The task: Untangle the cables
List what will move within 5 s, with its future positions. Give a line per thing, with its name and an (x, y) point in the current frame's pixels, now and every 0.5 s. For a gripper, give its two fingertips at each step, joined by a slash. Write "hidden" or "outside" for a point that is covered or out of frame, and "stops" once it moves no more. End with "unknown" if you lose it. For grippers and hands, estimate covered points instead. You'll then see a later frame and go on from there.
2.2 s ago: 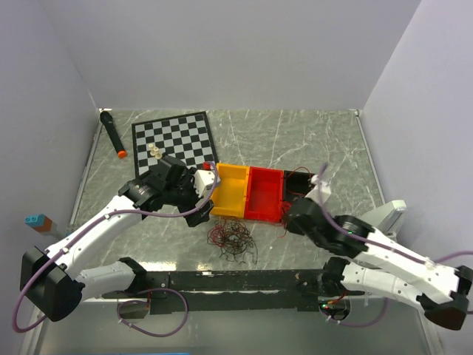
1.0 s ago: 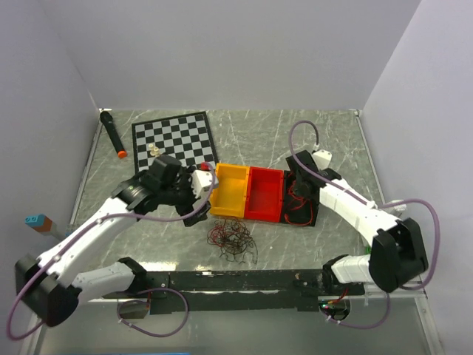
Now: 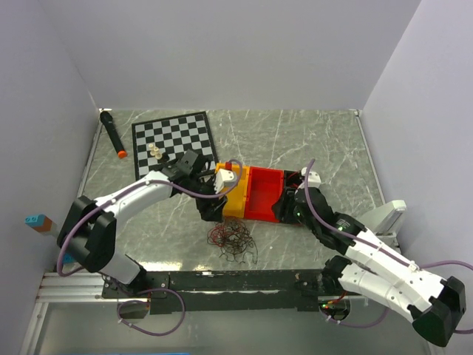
thin red cable: (225, 235) (225, 235) (224, 233) (220, 233) (205, 233) (207, 228) (218, 224) (226, 226) (224, 227) (225, 233) (224, 234)
thin black cable: (234, 238) (234, 238) (233, 237) (227, 236) (212, 237) (215, 233) (221, 228) (229, 229) (230, 230) (227, 238) (224, 244)
thin dark brown cable: (236, 243) (236, 242) (235, 240) (229, 239) (214, 240) (216, 236) (221, 226) (225, 215) (221, 204) (219, 216) (218, 227)
robot's left gripper: (219, 206)/(223, 221) (229, 216)/(229, 231) (229, 220)/(229, 220) (224, 225)/(224, 225) (218, 220)/(218, 220) (220, 213)/(220, 213) (217, 194)/(217, 194) (198, 141)/(199, 142) (169, 96)/(169, 96) (169, 121)/(169, 121) (191, 152)/(191, 152)
robot's right gripper: (273, 207)/(285, 208) (273, 207)/(284, 208) (267, 206)/(279, 206) (245, 215)/(259, 212) (227, 228)/(239, 219) (211, 232)/(219, 224) (227, 236)/(227, 236) (243, 246)/(243, 246) (240, 240)/(240, 240) (246, 244)/(259, 240) (237, 239)/(250, 232)

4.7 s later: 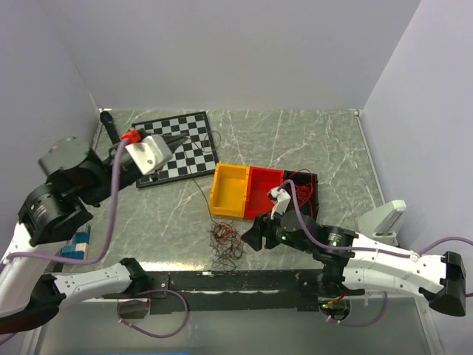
thin red cable: (226, 237) (222, 233) (221, 232) (224, 234) (248, 216) (272, 198) (267, 203) (249, 215) (234, 226) (226, 224) (220, 224)
thin black cable: (226, 243) (222, 245) (221, 246) (222, 245) (243, 222) (264, 199) (259, 209) (244, 223) (231, 234) (220, 234) (212, 233)
thin dark brown cable: (220, 225) (216, 229) (214, 229) (214, 234) (229, 223) (245, 212) (245, 221) (237, 233) (230, 243) (220, 245) (213, 246)
robot's left gripper: (188, 136)/(188, 136) (187, 154)/(187, 154) (172, 154)/(172, 154) (170, 166)/(170, 166) (173, 166)/(173, 166) (187, 192)/(187, 192) (189, 201)/(191, 212) (210, 190)/(217, 220) (219, 205)/(222, 234) (220, 219)/(220, 219) (209, 216)/(209, 216)
robot's right gripper: (242, 237)/(255, 231) (231, 243)/(244, 236) (224, 240)/(237, 232) (224, 229)/(238, 224) (230, 231)/(230, 231) (272, 195)/(272, 195) (271, 194)/(271, 194) (245, 218)/(245, 218) (235, 221)/(235, 221) (228, 221)/(228, 221) (239, 221)/(246, 215)

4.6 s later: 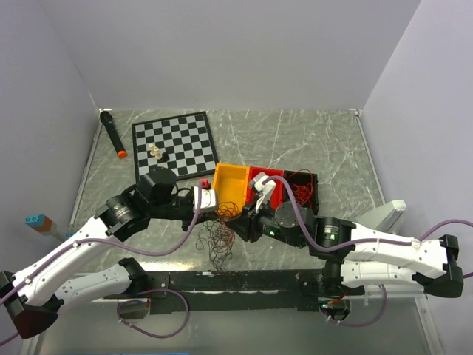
thin red cable: (225, 224) (218, 223) (214, 233) (213, 235) (212, 236) (214, 236) (214, 235) (214, 235) (217, 233) (228, 227) (289, 181)
thin black cable: (217, 234) (211, 233) (207, 238) (205, 238) (205, 238) (205, 238) (205, 237) (204, 237) (205, 238) (206, 243) (204, 245)
thin dark brown cable: (217, 246) (212, 246) (208, 249) (206, 249) (207, 250) stops
robot's left gripper: (217, 217)/(217, 217) (209, 215)/(209, 215) (205, 223)/(205, 223) (205, 226)/(205, 226) (205, 227)/(205, 227) (204, 227)/(204, 227) (204, 225)/(204, 225) (205, 225)/(205, 225) (204, 226)/(204, 226) (199, 234)/(199, 234) (186, 241)/(186, 241)
robot's right gripper: (226, 222)/(231, 218) (238, 222)/(246, 215) (232, 230)/(241, 220) (227, 241)/(232, 229) (219, 234)/(223, 226) (230, 230)/(234, 221) (229, 235)/(233, 225) (223, 234)/(227, 225) (223, 228)/(224, 226) (246, 214)/(246, 214) (305, 170)/(305, 170)

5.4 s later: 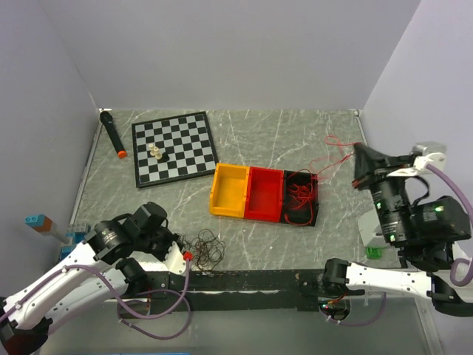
thin red cable: (331, 157) (339, 141) (330, 141) (316, 146) (303, 150) (308, 167) (314, 173) (300, 186) (299, 195) stops
thin black cable: (201, 246) (202, 238) (202, 233) (202, 228) (202, 224) (203, 224) (203, 224) (205, 221) (205, 217) (205, 214) (212, 214)
robot's left gripper: (178, 242)/(178, 242) (183, 234)/(183, 234) (199, 217)/(199, 217) (200, 214)/(200, 214) (199, 214)/(199, 214) (200, 215)/(200, 215) (201, 215)/(201, 215) (202, 211)/(202, 211) (201, 206)/(201, 206) (201, 204)/(201, 204) (205, 202)/(205, 202)
robot's right gripper: (352, 141)/(352, 141) (373, 123)/(373, 123) (334, 126)/(334, 126) (315, 135)/(315, 135) (318, 136)/(318, 136) (324, 160)/(324, 160) (341, 163)/(341, 163) (317, 170)/(317, 170) (304, 188)/(304, 188) (292, 189)/(308, 194) (265, 183)/(280, 176)

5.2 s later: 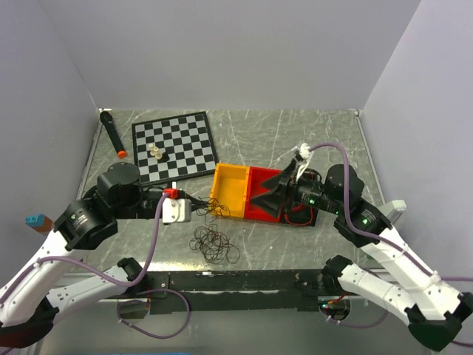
thin black cable: (214, 214) (214, 220) (219, 216) (233, 207) (256, 201) (287, 190) (260, 164) (237, 148) (229, 161) (236, 186) (271, 173)
thin dark brown cable: (214, 246) (215, 246) (215, 246) (222, 246) (234, 247) (255, 250) (267, 256) (243, 248) (239, 241) (214, 219) (198, 217)
robot's left gripper: (209, 205)/(209, 205) (214, 213)/(214, 213) (213, 204)/(212, 222) (218, 216)/(218, 242) (228, 220)/(227, 244) (234, 234)/(229, 260) (242, 226)/(238, 255) (242, 213)/(240, 236) (234, 201)/(234, 201) (216, 174)/(216, 174) (192, 168)/(192, 168)
robot's right gripper: (250, 199)/(260, 184) (224, 217)/(229, 195) (222, 201)/(222, 201) (242, 191)/(242, 191) (260, 183)/(260, 183) (292, 159)/(292, 159) (261, 114)/(261, 114) (245, 114)/(245, 114) (235, 137)/(235, 137) (247, 172)/(247, 172) (297, 162)/(297, 162)

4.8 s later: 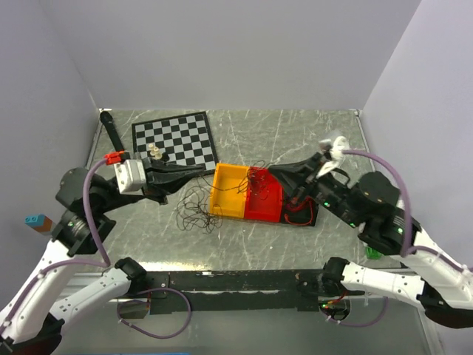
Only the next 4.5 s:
thin black cable: (252, 180) (297, 165) (326, 154) (403, 161) (412, 149) (315, 152) (238, 162) (229, 180) (229, 188) (231, 192)
thin dark brown cable: (198, 210) (197, 227) (177, 205) (160, 203) (161, 201) (168, 212) (175, 216) (182, 203) (184, 187) (188, 182)
robot's left gripper: (203, 168)/(203, 168) (189, 169)/(189, 169) (157, 144)/(157, 144) (138, 137)/(138, 137) (151, 139)/(151, 139) (149, 142)/(149, 142) (156, 148)/(156, 148) (168, 135)/(168, 135) (168, 110)/(168, 110) (173, 115)/(173, 115)
robot's right gripper: (268, 166)/(268, 166) (346, 154)/(346, 154) (400, 148)/(400, 148) (435, 154)/(435, 154) (438, 149)/(438, 149) (278, 139)/(278, 139) (245, 155)/(245, 155) (234, 169)/(234, 169) (225, 174)/(240, 171) (214, 177)/(228, 169)

